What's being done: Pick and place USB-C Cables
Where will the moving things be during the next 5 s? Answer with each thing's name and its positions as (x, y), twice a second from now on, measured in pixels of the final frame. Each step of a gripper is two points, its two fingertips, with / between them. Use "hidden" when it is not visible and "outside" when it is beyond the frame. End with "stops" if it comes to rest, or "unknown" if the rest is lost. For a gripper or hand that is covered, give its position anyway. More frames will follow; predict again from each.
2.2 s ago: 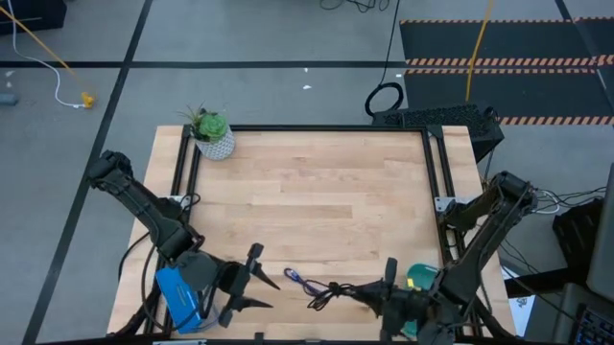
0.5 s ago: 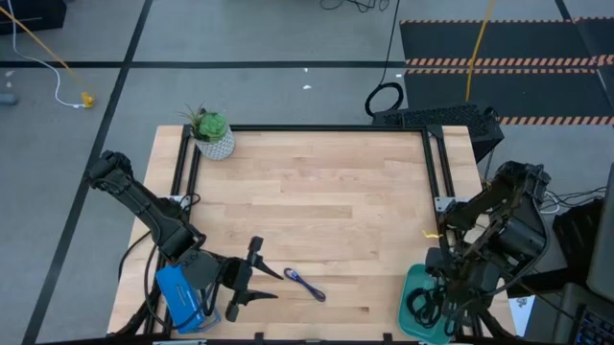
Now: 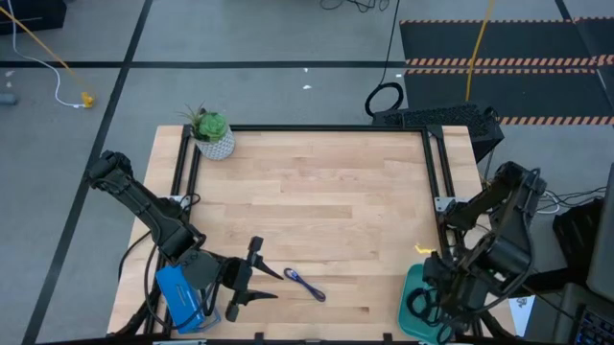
black bundled cable: (439, 315) (430, 324) (428, 319) (428, 315) stops
robot's left gripper: (284, 280)/(278, 297) (284, 280)/(278, 297) (284, 280)/(278, 297) (284, 280)/(278, 297) (284, 280)/(278, 297) (284, 277)/(280, 294) (289, 268)/(286, 285) (289, 268)/(285, 285) (290, 262)/(287, 279) (305, 269)/(302, 285) (303, 286)/(300, 301)
robot's right gripper: (449, 301)/(449, 300) (440, 309)/(440, 308) (440, 309)/(440, 308) (441, 309)/(444, 303) (450, 309)/(456, 299) (426, 318)/(431, 310) (398, 308)/(400, 297) (373, 277)/(374, 266) (359, 266)/(360, 255) (360, 268)/(361, 257) (356, 271)/(356, 260)

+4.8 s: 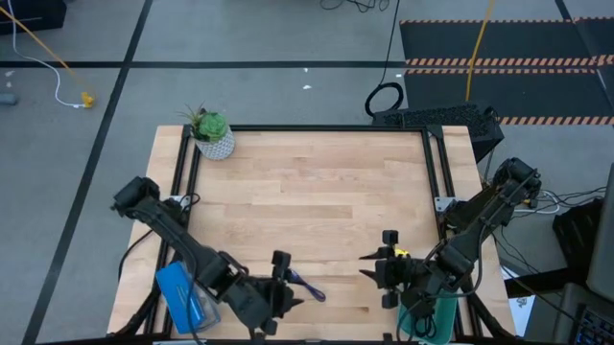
blue bundled cable: (305, 285) (305, 285) (305, 285) (305, 285) (305, 285) (306, 286) (306, 288) (304, 287) (302, 286) (291, 273) (280, 261)
robot's left gripper: (307, 284)/(304, 299) (302, 288)/(299, 303) (307, 287)/(302, 304) (312, 287)/(308, 305) (310, 282)/(306, 300) (303, 273)/(299, 290) (301, 279)/(300, 288) (302, 280)/(302, 283) (298, 281)/(297, 283) (289, 270)/(288, 271) (269, 255)/(269, 257)

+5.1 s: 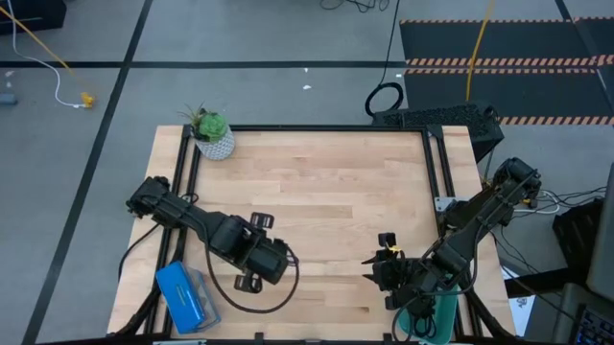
blue bundled cable: (278, 259) (299, 261) (320, 264) (338, 271) (352, 286) (358, 292) (361, 294) (371, 301) hidden hidden hidden
robot's left gripper: (266, 253)/(266, 254) (271, 251)/(271, 253) (289, 241)/(289, 243) (335, 267)/(334, 269) (348, 277)/(348, 279) (353, 282)/(352, 284) (354, 278)/(351, 288) (347, 272)/(346, 291) (345, 271)/(346, 291) (347, 265)/(351, 283) (352, 268)/(356, 286)
robot's right gripper: (361, 275)/(361, 264) (361, 274)/(361, 264) (351, 264)/(352, 253) (351, 280)/(351, 268) (356, 293)/(356, 280) (356, 301)/(355, 291) (358, 300)/(358, 298) (379, 305)/(379, 304) (406, 311)/(406, 310) (429, 317)/(429, 316) (445, 311)/(444, 310)

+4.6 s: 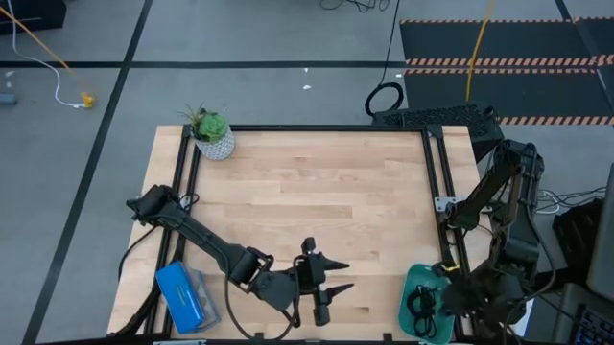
robot's left gripper: (349, 266)/(353, 284) (351, 268)/(356, 286) (351, 268)/(356, 286) (351, 268)/(356, 286) (351, 268)/(356, 286) (351, 267)/(354, 285) (353, 243)/(357, 261) (341, 230)/(343, 242) (327, 218)/(327, 220) (302, 210)/(302, 211) (288, 205)/(288, 206)
robot's right gripper: (441, 319)/(441, 319) (443, 311)/(443, 310) (440, 310)/(439, 310) (445, 316)/(441, 311) (449, 323)/(439, 312) (434, 304)/(429, 295) (423, 273)/(423, 272) (414, 245)/(414, 245) (405, 227)/(405, 226) (399, 214)/(399, 214) (385, 212)/(385, 212)

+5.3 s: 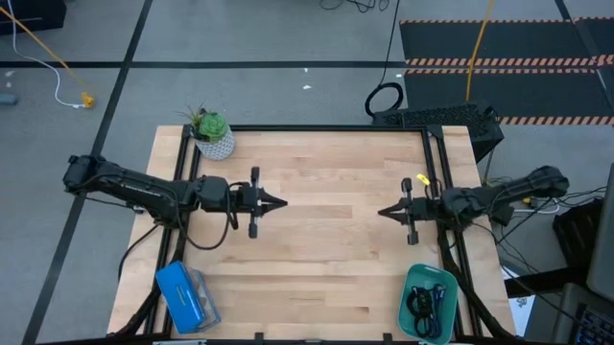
robot's left gripper: (288, 203)/(288, 204) (287, 205)/(287, 206) (284, 203)/(284, 204) (267, 201)/(267, 201) (255, 201)/(255, 201) (253, 204)/(253, 205) (250, 201)/(250, 202) (248, 198)/(248, 198) (248, 198)/(248, 198) (247, 199)/(247, 199) (240, 198)/(240, 198)
robot's right gripper: (378, 212)/(378, 212) (376, 209)/(376, 209) (375, 206)/(375, 206) (375, 204)/(375, 204) (377, 201)/(377, 201) (382, 200)/(382, 200) stops

